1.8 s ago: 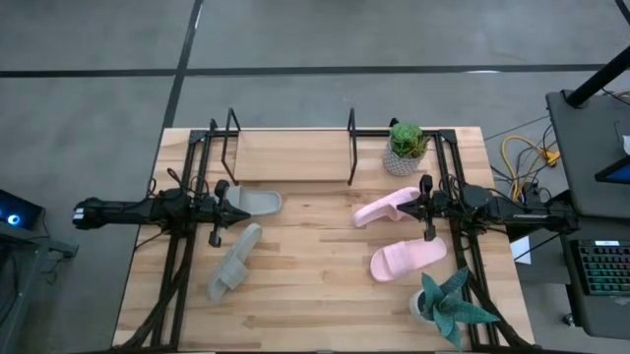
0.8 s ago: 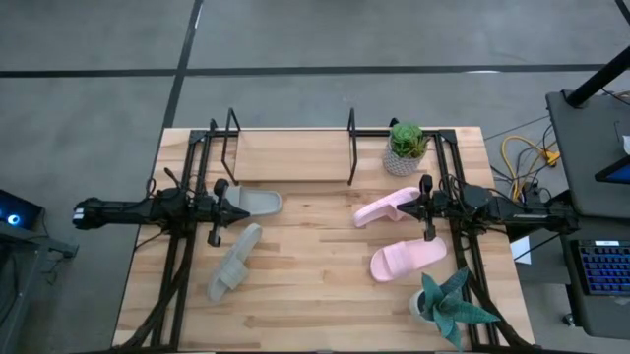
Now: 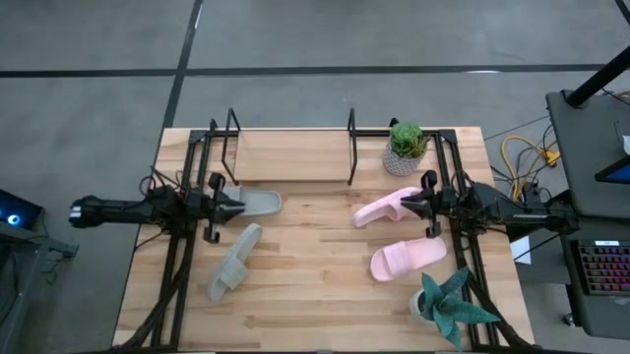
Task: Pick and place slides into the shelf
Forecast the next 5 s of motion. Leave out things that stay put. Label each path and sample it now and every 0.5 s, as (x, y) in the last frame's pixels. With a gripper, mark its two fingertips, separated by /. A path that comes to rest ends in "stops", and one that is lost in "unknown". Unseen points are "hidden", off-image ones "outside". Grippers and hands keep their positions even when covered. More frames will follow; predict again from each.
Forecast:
robot's right gripper: (400, 203)/(400, 200) (406, 202)/(405, 190) (403, 200)/(404, 191) (404, 200)/(408, 194) (413, 200)/(420, 195) (411, 196)/(419, 191) (406, 212)/(410, 205) (408, 210)/(415, 201) (406, 204)/(418, 192) (403, 203)/(415, 193) (400, 206)/(411, 197)

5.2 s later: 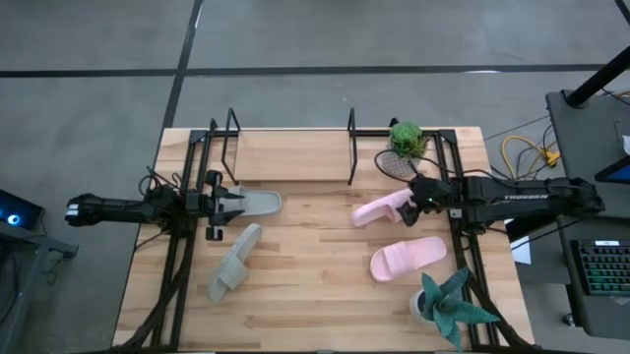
pink slide sandal: (386, 207) (382, 206) (379, 204) (373, 203) (358, 203) (345, 205) (336, 207) stops
robot's left gripper: (248, 200)/(247, 211) (248, 200)/(247, 211) (247, 200)/(247, 211) (247, 200)/(247, 211) (246, 199)/(246, 210) (251, 193)/(252, 205) (273, 190)/(274, 211) (287, 188)/(288, 209) (298, 188)/(300, 210) (306, 189)/(307, 211) (306, 198)/(307, 200)
robot's right gripper: (397, 210)/(406, 201) (398, 210)/(404, 205) (399, 208)/(399, 208) (387, 209)/(387, 209) (380, 211)/(380, 211) (366, 216)/(366, 216) (356, 216)/(356, 216) stops

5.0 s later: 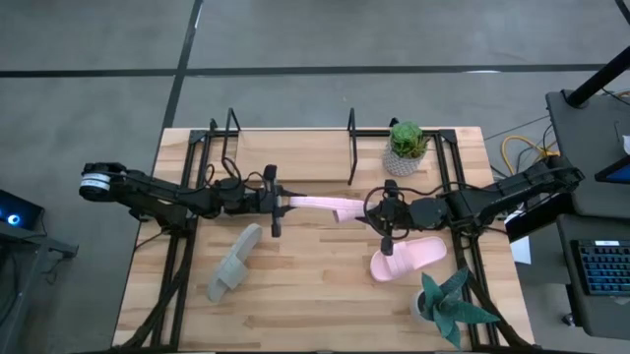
pink slide sandal: (332, 206) (332, 206) (328, 205) (317, 194) (311, 201) (307, 213) stops
robot's left gripper: (306, 198)/(307, 200) (306, 198)/(307, 200) (300, 196)/(300, 198) (287, 183)/(287, 185) (283, 188)/(282, 190) (279, 197)/(279, 199) (280, 197)/(279, 199) (280, 197)/(279, 199) (281, 197)/(280, 199) (280, 198)/(280, 199) (282, 191)/(279, 200)
robot's right gripper: (356, 216)/(356, 216) (356, 217)/(356, 215) (356, 219)/(356, 212) (364, 211)/(364, 204) (357, 219)/(355, 208) (355, 228)/(354, 218) (355, 235)/(351, 231) (347, 233)/(343, 231) (344, 234)/(340, 233) stops

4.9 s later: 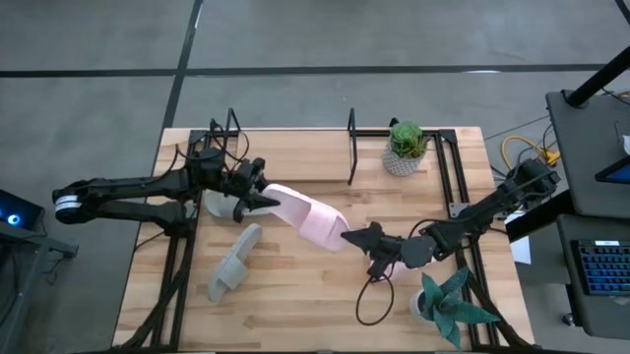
pink slide sandal: (306, 216) (309, 211) (321, 202) (326, 194) (328, 190) (328, 190) (328, 189) (326, 187) (323, 187) (326, 199) (330, 204)
robot's left gripper: (282, 194)/(279, 201) (283, 185)/(278, 201) (277, 171)/(275, 194) (283, 167)/(285, 189) (296, 159)/(300, 178) (309, 162)/(311, 180) (310, 168)/(310, 172) (308, 166)/(308, 169) (305, 173)/(305, 176) (308, 185)/(308, 187) (313, 186)/(312, 188)
robot's right gripper: (341, 235)/(341, 235) (344, 231)/(344, 230) (349, 227)/(349, 227) (353, 221)/(353, 220) (352, 217)/(352, 216) (352, 217)/(352, 216) (353, 216)/(353, 215) (355, 214)/(357, 208) (369, 213)/(373, 205) (357, 220)/(357, 207) (344, 218)/(343, 206)

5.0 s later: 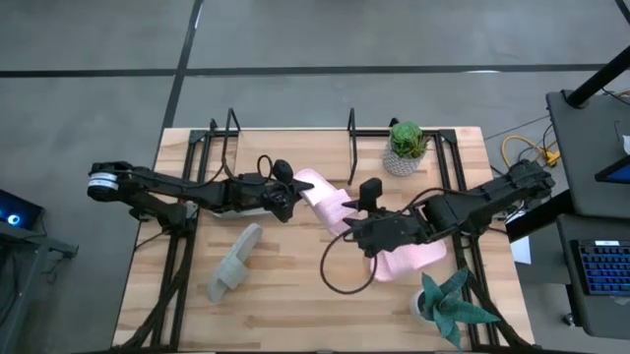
pink slide sandal: (330, 204) (330, 202) (330, 202) (333, 194) (331, 180) (327, 165) (327, 156) (330, 151) stops
robot's left gripper: (313, 186)/(312, 188) (315, 184)/(315, 186) (315, 183)/(315, 187) (309, 167)/(311, 185) (281, 166)/(286, 185) (263, 161)/(270, 180) stops
robot's right gripper: (344, 218)/(343, 206) (344, 214)/(343, 202) (343, 207)/(343, 207) (345, 194)/(345, 194) (344, 179)/(344, 179) (337, 164)/(337, 164) (333, 153)/(333, 153) (334, 153)/(334, 153) (337, 150)/(337, 150) stops

